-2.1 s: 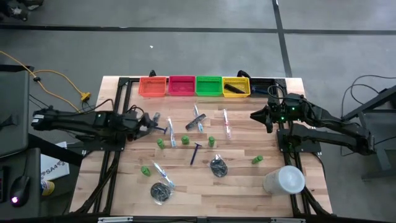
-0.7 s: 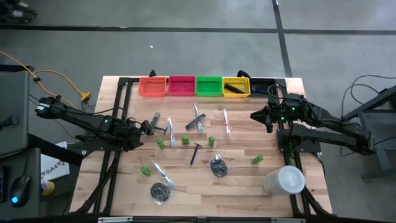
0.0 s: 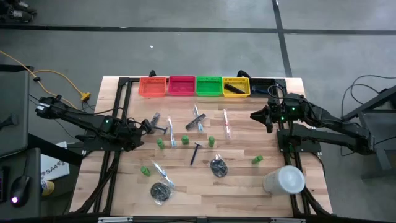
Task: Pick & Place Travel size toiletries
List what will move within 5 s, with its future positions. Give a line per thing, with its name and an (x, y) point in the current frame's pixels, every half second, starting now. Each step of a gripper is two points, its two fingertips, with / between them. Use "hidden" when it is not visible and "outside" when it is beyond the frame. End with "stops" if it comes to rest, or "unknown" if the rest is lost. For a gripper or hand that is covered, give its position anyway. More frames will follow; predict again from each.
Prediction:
robot's left gripper: (145, 143)/(155, 133) (145, 143)/(156, 134) (148, 138)/(154, 131) (147, 131)/(152, 125) (146, 131)/(151, 125) (146, 130)/(150, 123) (147, 129)/(151, 123) (148, 129)/(152, 122) (149, 130)/(153, 123) stops

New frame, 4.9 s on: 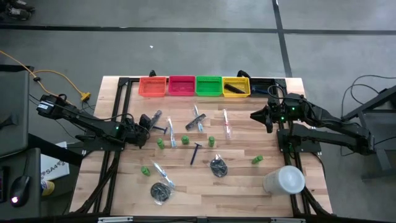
wrapped black comb: (153, 120) (153, 120) (153, 120) (154, 120) (149, 120) (144, 122) (151, 119) (155, 115) (157, 111) (160, 106) (164, 102)
robot's left gripper: (150, 131)/(152, 126) (150, 131)/(152, 126) (150, 131)/(152, 126) (150, 131)/(152, 127) (151, 130)/(152, 129) (152, 130)/(152, 130) (160, 131)/(160, 131) (160, 128)/(160, 128) (163, 120)/(163, 120) (163, 118)/(163, 118) (167, 115)/(167, 115)
robot's right gripper: (249, 117)/(250, 115) (249, 117)/(250, 115) (249, 117)/(250, 115) (249, 117)/(250, 115) (249, 117)/(250, 115) (249, 117)/(250, 115) (249, 117)/(250, 115) (253, 131)/(252, 129) (251, 127)/(251, 124) (250, 118)/(250, 116) (249, 104)/(250, 102)

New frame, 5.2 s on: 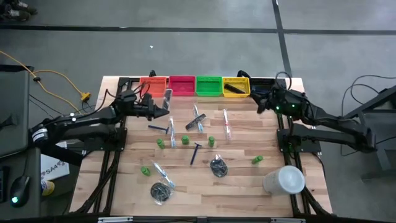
wrapped black comb: (166, 100) (176, 94) (185, 91) (189, 87) (189, 87) (189, 87) (202, 86) (219, 84) (235, 82) (235, 86) (235, 86)
robot's left gripper: (170, 113)/(170, 113) (179, 107)/(179, 107) (186, 105)/(186, 105) (189, 102)/(189, 102) (189, 102)/(189, 102) (189, 102)/(189, 102) (188, 105)/(189, 104) (184, 98)/(185, 96) stops
robot's right gripper: (249, 93)/(250, 93) (225, 93)/(225, 93) (207, 91)/(208, 91) (192, 88)/(193, 88) (186, 86)/(188, 86) (184, 88)/(184, 87) (185, 87)/(185, 87) (199, 77)/(199, 77) (234, 78)/(235, 78) (238, 84)/(239, 83) (238, 87)/(243, 82)

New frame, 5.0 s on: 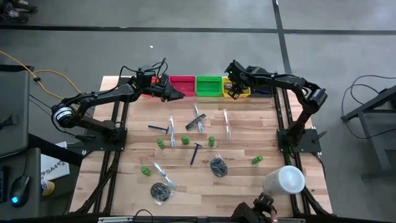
robot's left gripper: (183, 97)/(185, 95) (181, 101)/(183, 99) (180, 104)/(184, 102) (187, 113)/(191, 114) (190, 116)/(193, 119) (193, 118)/(196, 121) (191, 119)/(194, 122) (192, 122)/(195, 125) (193, 122)/(196, 124) (195, 124)/(198, 126) (195, 125)/(198, 126)
robot's right gripper: (238, 87)/(243, 82) (236, 87)/(241, 83) (225, 92)/(228, 89) stops

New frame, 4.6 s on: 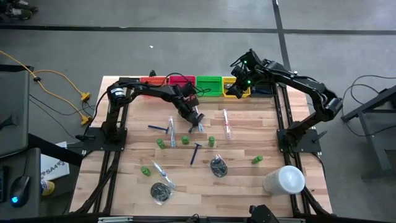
robot's right gripper: (226, 93)/(228, 90) (226, 93)/(228, 90) (226, 93)/(228, 89) (226, 93)/(228, 90) (221, 107)/(223, 104) (212, 113)/(214, 112) (207, 122)/(210, 120) (205, 124)/(208, 122) (203, 126)/(206, 124) stops

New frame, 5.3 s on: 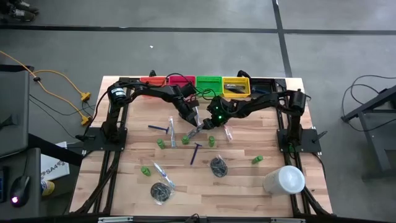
wrapped black comb: (196, 130) (196, 130) (199, 123) (204, 101) (225, 91) (236, 90) stops
robot's left gripper: (197, 126)/(197, 126) (197, 127)/(197, 127) (196, 118)/(196, 118) (194, 106)/(194, 106) (194, 105)/(194, 105) (194, 105)/(194, 105) (193, 106)/(193, 106) (179, 105)/(180, 106) (160, 117)/(160, 117) (158, 120)/(157, 125) (158, 123)/(158, 129)
robot's right gripper: (202, 129)/(205, 128) (203, 128)/(203, 128) (206, 122)/(206, 122) (213, 99)/(213, 99) (239, 82)/(239, 82) (238, 86)/(238, 86) (237, 84)/(242, 85) (235, 80)/(239, 82) (233, 80)/(236, 81) stops

